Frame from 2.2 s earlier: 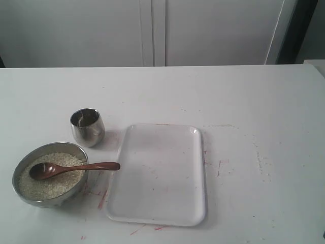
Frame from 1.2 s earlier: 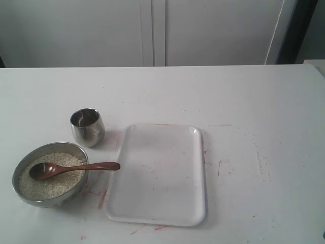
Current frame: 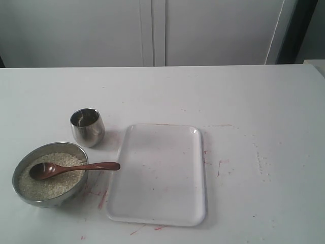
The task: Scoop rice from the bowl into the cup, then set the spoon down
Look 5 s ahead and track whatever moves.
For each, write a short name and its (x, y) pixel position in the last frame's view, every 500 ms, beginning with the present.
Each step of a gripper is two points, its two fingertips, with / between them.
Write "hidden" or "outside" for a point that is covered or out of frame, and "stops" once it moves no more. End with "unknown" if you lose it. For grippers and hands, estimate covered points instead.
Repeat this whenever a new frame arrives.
robot's right gripper: outside outside outside outside outside outside outside outside (129, 113)/(129, 113) (90, 153)/(90, 153) (100, 159)/(100, 159)

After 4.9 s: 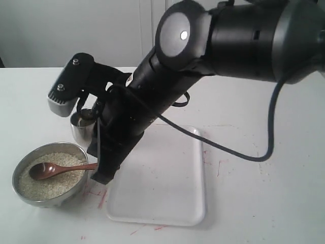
brown wooden spoon: (73, 169) (73, 169) (73, 169) (73, 169) (73, 169) (73, 169) (73, 171) (75, 173) (81, 162) (87, 156) (84, 165)
robot's right gripper: (93, 153)/(93, 153) (88, 166)/(96, 142) (101, 179)/(106, 155) (106, 183)/(110, 159) (103, 180)/(108, 157) (104, 176)/(107, 162) (105, 175)/(107, 166) (107, 178)/(109, 168) (116, 162)/(115, 151) (114, 140)/(110, 130) (111, 148)/(107, 138)

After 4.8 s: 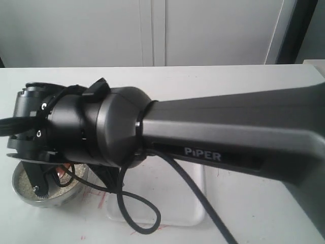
brown wooden spoon: (85, 162) (83, 169) (83, 173) (83, 172) (81, 173) (82, 168) (85, 143) (98, 119) (101, 115) (105, 113) (112, 108)
robot's right gripper: (109, 145)/(105, 135) (108, 154)/(105, 144) (104, 168)/(103, 157) (108, 178)/(110, 167) (103, 183)/(106, 171) (105, 182)/(110, 172) (111, 159)/(117, 150) (122, 133)/(127, 125) (127, 120)/(132, 112) (128, 128)/(132, 120) (137, 120)/(141, 112)

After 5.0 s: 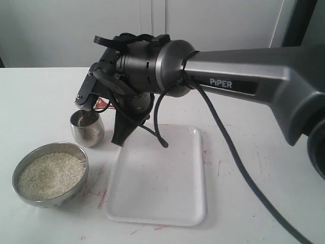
brown wooden spoon: (112, 108) (115, 109) (114, 109) (114, 108) (114, 106) (112, 105) hidden hidden hidden (89, 18) (107, 18)
robot's right gripper: (137, 120)/(141, 112) (143, 115)/(145, 106) (141, 110)/(141, 101) (142, 107)/(142, 98) (143, 101)/(142, 93) (137, 96)/(135, 88) (138, 92)/(135, 83) (138, 88)/(134, 79) (129, 88)/(129, 78) (117, 57)/(124, 48) (126, 44)/(137, 38)

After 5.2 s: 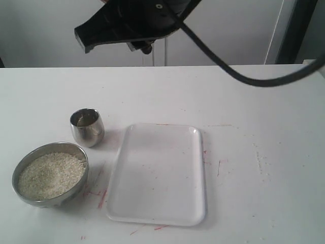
brown wooden spoon: (119, 18) (138, 62) (154, 106) (161, 149) (167, 159) (163, 154) (159, 150) (160, 148) (161, 153) (160, 154) (159, 158)
robot's right gripper: (132, 46)/(144, 40) (132, 65)/(146, 61) (168, 130)/(180, 127) (171, 170)/(182, 166) (178, 179)/(187, 175) (156, 181)/(166, 180) (153, 176)/(163, 176) (155, 172)/(165, 173) (156, 177)/(166, 178) (156, 178)/(166, 179) (156, 182)/(166, 183)

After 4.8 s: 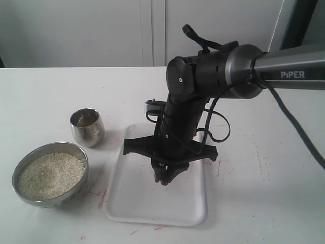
brown wooden spoon: (159, 156) (159, 162) (159, 164) (158, 164) (158, 167) stops
robot's right gripper: (156, 180)/(166, 180) (158, 188)/(167, 188) (158, 188)/(167, 188) (157, 187)/(168, 188) (152, 189)/(172, 189) (149, 137)/(149, 137) (170, 89)/(170, 89) (225, 124)/(225, 124) (277, 153)/(277, 153) (296, 179)/(296, 179) (288, 197)/(288, 196)

